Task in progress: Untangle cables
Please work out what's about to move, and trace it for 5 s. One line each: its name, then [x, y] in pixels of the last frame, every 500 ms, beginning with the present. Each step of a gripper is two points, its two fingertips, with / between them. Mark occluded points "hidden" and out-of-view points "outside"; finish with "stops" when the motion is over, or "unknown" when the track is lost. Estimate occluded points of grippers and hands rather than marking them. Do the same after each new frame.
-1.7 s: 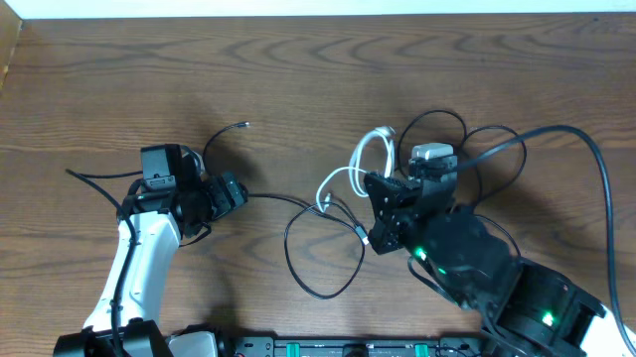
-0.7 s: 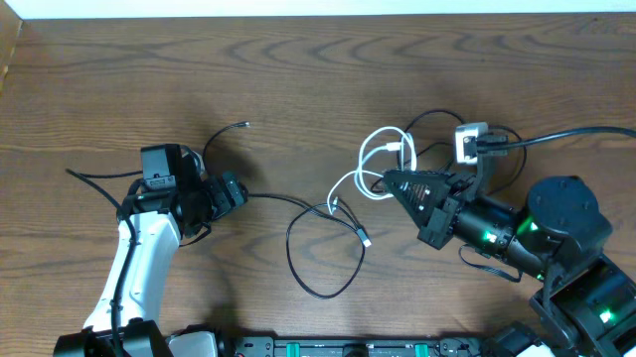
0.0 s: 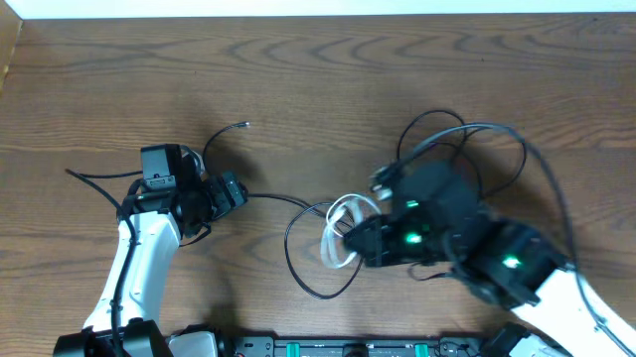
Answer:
white cable: [345, 228] [282, 255] [303, 197] [383, 144] [421, 150] [428, 163] [441, 118] hidden hidden hidden hidden
robot's right gripper: [341, 242]/[341, 242] [265, 286]/[265, 286] [313, 196]/[313, 196] [401, 126]/[401, 126] [443, 162]/[443, 162] [441, 180]/[441, 180] [453, 122]/[453, 122] [509, 58]/[509, 58] outside outside [626, 177]/outside

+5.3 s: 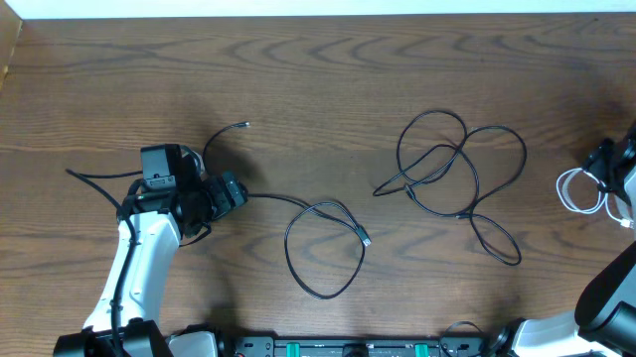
long black cable: [456, 180] [456, 180] [456, 180] [456, 180] [456, 180] [456, 180] [458, 181] [462, 185] [468, 189] [475, 193] [469, 186]
robot's right gripper: [606, 168]/outside [563, 151]/[600, 185] [489, 155]/[526, 177] [462, 165]/[504, 176] [455, 159]/[495, 174] [448, 154]/[486, 170] [449, 162]/[492, 177] [467, 172]/[489, 182] [461, 178]/[503, 195] [477, 195]/[522, 214] [480, 192]/[480, 192]

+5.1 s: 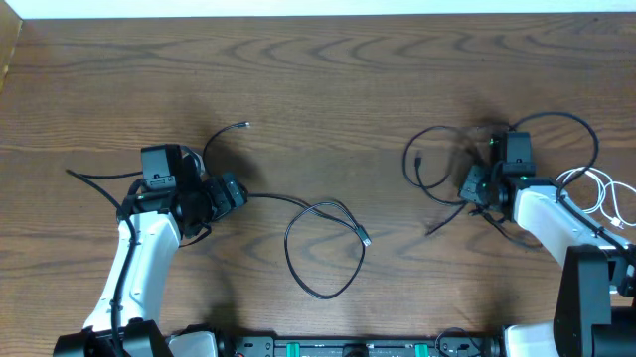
long black cable: [467, 184] [469, 131] stops
robot's right gripper: [474, 187]/[474, 187] [533, 120]/[533, 120] [548, 110]/[595, 136] [541, 126]/[589, 151] [541, 126]/[589, 151] [541, 126]/[589, 151] [541, 126]/[588, 151] [541, 126]/[588, 151] [529, 122]/[574, 147] [452, 138]/[479, 165] [382, 168]/[413, 190]

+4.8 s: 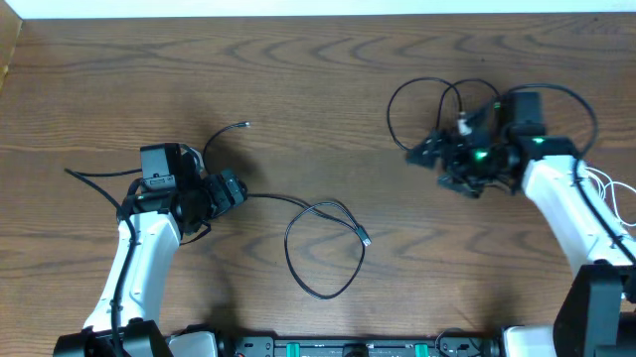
short black USB cable: [294, 218] [294, 218] [294, 218] [294, 218] [294, 218] [294, 218] [292, 216] [286, 209] [270, 198] [269, 202] [270, 203]
robot's left gripper: [208, 208]/[244, 187] [208, 208]/[244, 187] [208, 208]/[244, 187] [208, 207]/[244, 186] [208, 207]/[244, 186] [208, 207]/[244, 186] [208, 207]/[244, 186] [208, 207]/[244, 186] [208, 207]/[243, 185] [222, 198]/[229, 194] [225, 200]/[227, 199]
robot's right gripper: [403, 158]/[433, 181] [373, 178]/[396, 195] [320, 199]/[337, 213] [305, 203]/[311, 212] [292, 187]/[310, 224] [304, 196]/[313, 217] [316, 212]/[316, 212] [309, 188]/[309, 188] [294, 169]/[294, 169] [295, 173]/[309, 169] [290, 214]/[306, 209]

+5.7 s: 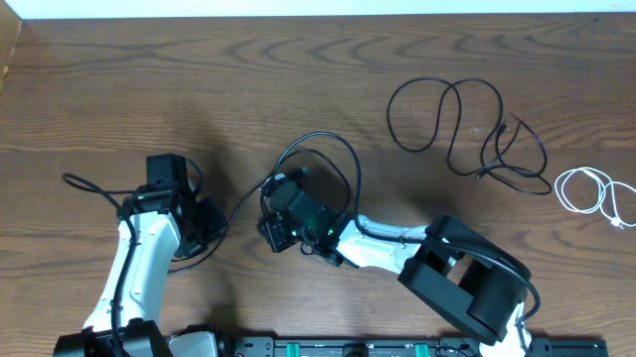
short black USB cable: [271, 203] [271, 204] [271, 205] [272, 205] [272, 205] [273, 209] [275, 214] [284, 207] [291, 202] [296, 206] [301, 210]
robot's left gripper: [211, 233]/[214, 231] [203, 251]/[210, 242] [162, 266]/[173, 239] [155, 291]/[163, 264] [167, 270]/[167, 267] [186, 263]/[188, 260] [233, 258]/[236, 253] [249, 253]/[251, 248] [256, 245]/[257, 240] [257, 243]/[258, 238] [254, 238]/[256, 230]
robot's right gripper: [260, 227]/[268, 223] [266, 225]/[266, 225] [266, 225]/[266, 225] [266, 225]/[266, 225] [266, 225]/[266, 225] [274, 221]/[274, 221] [265, 227]/[265, 227] [262, 236]/[263, 234] [257, 248]/[258, 243] stops

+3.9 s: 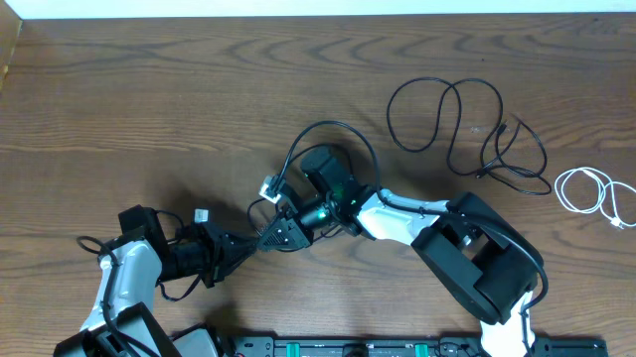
short black USB cable: [290, 201] [295, 205] [300, 209] [314, 211] [362, 207] [417, 199] [439, 194] stops
robot's left gripper: [255, 246]/[256, 241] [257, 243]/[258, 238] [255, 239]/[256, 234] [250, 247]/[256, 224] [247, 250]/[255, 226] [239, 257]/[251, 233] [235, 257]/[247, 233] [229, 261]/[244, 237] [226, 265]/[247, 231] stops
robot's right gripper: [258, 245]/[260, 241] [257, 249]/[258, 244] [258, 244]/[258, 244] [264, 245]/[264, 245] [309, 200]/[309, 200] [371, 150]/[371, 150] [398, 140]/[406, 142] [376, 125]/[422, 132] stops

